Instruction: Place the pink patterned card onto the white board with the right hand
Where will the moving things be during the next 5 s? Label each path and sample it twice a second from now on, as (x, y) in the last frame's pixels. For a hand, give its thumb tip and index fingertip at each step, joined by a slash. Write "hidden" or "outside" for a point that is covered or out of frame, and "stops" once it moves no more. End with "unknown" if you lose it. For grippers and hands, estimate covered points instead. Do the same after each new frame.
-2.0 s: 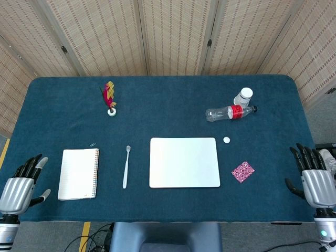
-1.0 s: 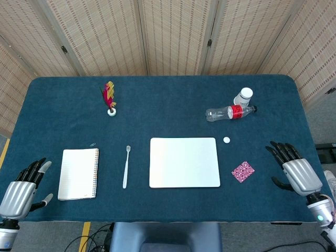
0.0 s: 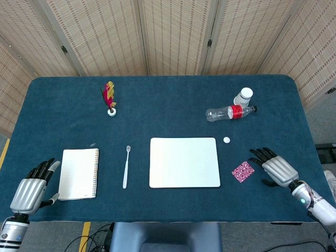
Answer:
pink patterned card: (243, 172) (243, 172) (243, 172) (243, 172) (243, 172) (241, 171) (227, 165) (202, 157) (197, 156) stops
left robot hand: (58, 194)/(59, 162) (57, 194)/(57, 162) (57, 194)/(57, 162) (56, 194)/(56, 162) (55, 194)/(56, 161) (56, 194)/(56, 161) (57, 195)/(57, 162) (54, 196)/(53, 163) (53, 197)/(52, 163) (55, 198)/(55, 164) (57, 198)/(58, 165)
right robot hand: (262, 181)/(249, 159) (256, 180)/(243, 161) (253, 178)/(240, 160) (250, 178)/(239, 162) (249, 177)/(238, 163) (246, 176)/(237, 162) (232, 169)/(225, 154) (207, 162)/(199, 148) (205, 161)/(194, 142) (216, 157)/(205, 134) (230, 149)/(224, 132)

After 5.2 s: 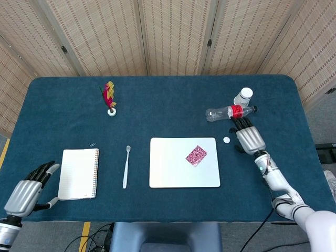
small white round magnet: (227, 140) (227, 140) (227, 140) (227, 140) (226, 139) (216, 145) (203, 151) (199, 152) stops
right robot hand: (235, 146)/(230, 131) (231, 147)/(226, 133) (230, 146)/(225, 133) (228, 145)/(225, 134) (227, 144)/(224, 133) (217, 149)/(213, 138) (204, 155)/(200, 146) (202, 156)/(194, 141) (222, 162)/(214, 139) (258, 173)/(257, 146) (289, 182)/(293, 152)

